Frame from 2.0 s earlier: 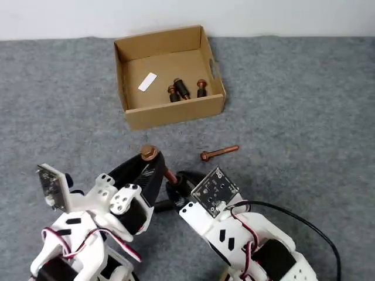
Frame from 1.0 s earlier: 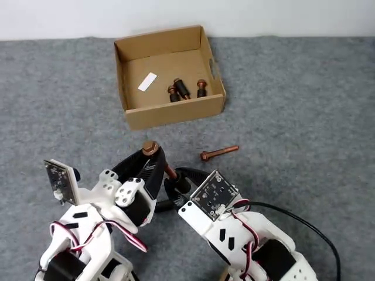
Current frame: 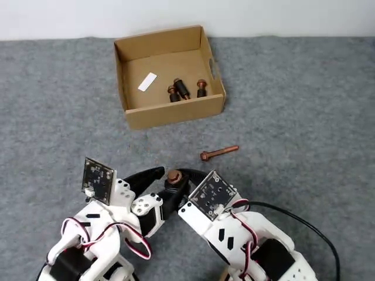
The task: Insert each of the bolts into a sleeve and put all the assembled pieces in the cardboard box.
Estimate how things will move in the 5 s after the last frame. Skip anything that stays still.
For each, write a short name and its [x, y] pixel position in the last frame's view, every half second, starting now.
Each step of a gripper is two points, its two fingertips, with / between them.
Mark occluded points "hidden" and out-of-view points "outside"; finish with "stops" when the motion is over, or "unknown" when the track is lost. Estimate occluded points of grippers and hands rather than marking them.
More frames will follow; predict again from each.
copper bolt: [179, 182] [184, 171] [196, 124] [194, 80] [190, 73] [192, 84] hidden [193, 86] stops
black sleeve: [181, 184] [186, 174] [197, 127] [194, 82] hidden hidden hidden [193, 91] stops
left gripper: [162, 170]/[185, 179] [137, 163]/[160, 171] [113, 178]/[123, 180] [102, 183]/[108, 183] [102, 182]/[107, 183] [102, 182]/[107, 183] [102, 182]/[107, 183] [90, 182]/[96, 182] [74, 187]/[79, 187] stops
right gripper: [168, 181]/[180, 171] [175, 170]/[186, 160] [186, 124]/[201, 119] [183, 79]/[199, 77] [180, 72]/[196, 70] [182, 81]/[198, 78] [191, 81]/[207, 78] [198, 104]/[207, 95] [184, 157]/[191, 142] [163, 208]/[161, 192] [168, 210]/[165, 195]

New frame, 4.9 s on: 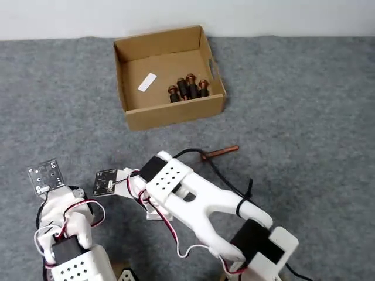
left gripper: [70, 188]/[76, 188] [74, 186]/[80, 186] [78, 184]/[84, 183] [82, 180]/[88, 179] [98, 164]/[104, 163] [129, 142]/[137, 143] [172, 144]/[181, 147] [196, 147]/[207, 156] [206, 148]/[215, 162] [211, 142]/[217, 150] [185, 143]/[188, 151]
right gripper: [166, 212]/[162, 197] [176, 201]/[176, 187] [185, 191]/[190, 178] [201, 176]/[210, 166] [272, 176]/[286, 174] [303, 193]/[317, 196] [309, 198]/[323, 202] stops

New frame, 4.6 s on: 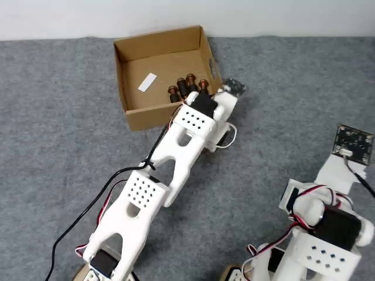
copper bolt: hidden hidden hidden [112, 153] [131, 168] [131, 168] [131, 168] [131, 168] [131, 168] [132, 168] [135, 168]
left gripper: [212, 141]/[217, 147] [179, 144]/[181, 152] [146, 146]/[144, 156] [113, 149]/[108, 161] [125, 148]/[107, 163] [124, 154]/[107, 160] [115, 154]/[111, 167] [122, 156]/[119, 171] [129, 159]/[127, 175] [135, 162]/[135, 177] [138, 160]/[138, 170]

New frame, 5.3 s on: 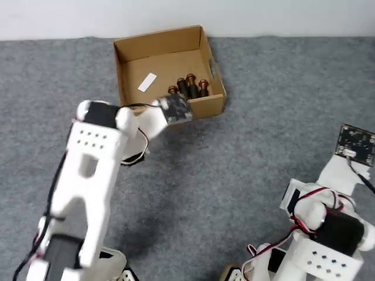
copper bolt: hidden hidden [117, 153] [123, 156] [141, 157] [162, 164] [164, 165] [164, 164] [166, 163] [168, 173] [171, 178]
black sleeve: hidden hidden [270, 175] [227, 174] [194, 176] [181, 184] [181, 185] [184, 181] [183, 184] [181, 185] [179, 180]
left gripper: [136, 153]/[137, 162] [119, 149]/[128, 152] [108, 148]/[120, 148] [110, 149]/[123, 148] [126, 150]/[140, 149] [147, 155]/[160, 154] [149, 155]/[162, 155] [150, 154]/[163, 154] [150, 155]/[163, 155] [155, 166]/[168, 168] [159, 172]/[171, 173]
right gripper: [310, 201]/[323, 205] [289, 183]/[304, 185] [261, 171]/[277, 171] [219, 171]/[234, 168] [185, 176]/[198, 169] [171, 185]/[183, 174] [170, 187]/[183, 175] [174, 184]/[186, 172] [172, 186]/[184, 174] [171, 186]/[183, 175] [168, 181]/[179, 170]

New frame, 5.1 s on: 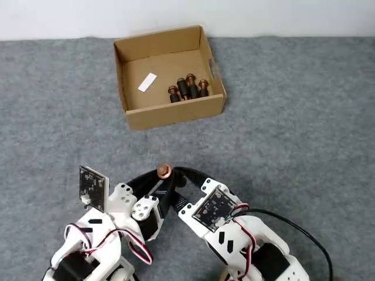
copper bolt: [172, 178] [172, 177] [175, 177] [187, 172] [207, 150] [201, 104] [185, 67] [183, 76] [182, 89] [180, 100] [180, 100]
black sleeve: [178, 180] [177, 179] [178, 179] [187, 172] [207, 151] [201, 106] [185, 68] hidden hidden [187, 103] [187, 103]
copper bolt in black sleeve: [174, 95] [174, 95] [174, 95] [174, 95] [174, 95] [174, 95] [174, 95] [170, 97] [166, 98] [161, 100] [159, 100]
left gripper: [159, 173]/[172, 173] [158, 170]/[175, 172] [155, 168]/[176, 173] [141, 165]/[157, 169] [112, 162]/[116, 163] [107, 168]/[112, 168] [110, 186]/[115, 186] [110, 188]/[116, 189] stops
right gripper: [168, 180]/[178, 169] [168, 179]/[178, 168] [168, 180]/[179, 169] [178, 172]/[189, 162] [196, 147]/[212, 139] [191, 103]/[207, 99] [176, 66]/[191, 62] [179, 74]/[194, 69] [183, 84]/[198, 78] [192, 93]/[207, 88] [229, 119]/[245, 116]

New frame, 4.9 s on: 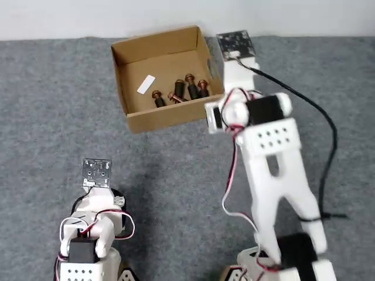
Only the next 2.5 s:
right gripper: [227, 112]/[244, 109] [241, 162]/[256, 160] [246, 180]/[255, 178] [243, 194]/[250, 192] [240, 200]/[247, 198] [240, 200]/[247, 198]

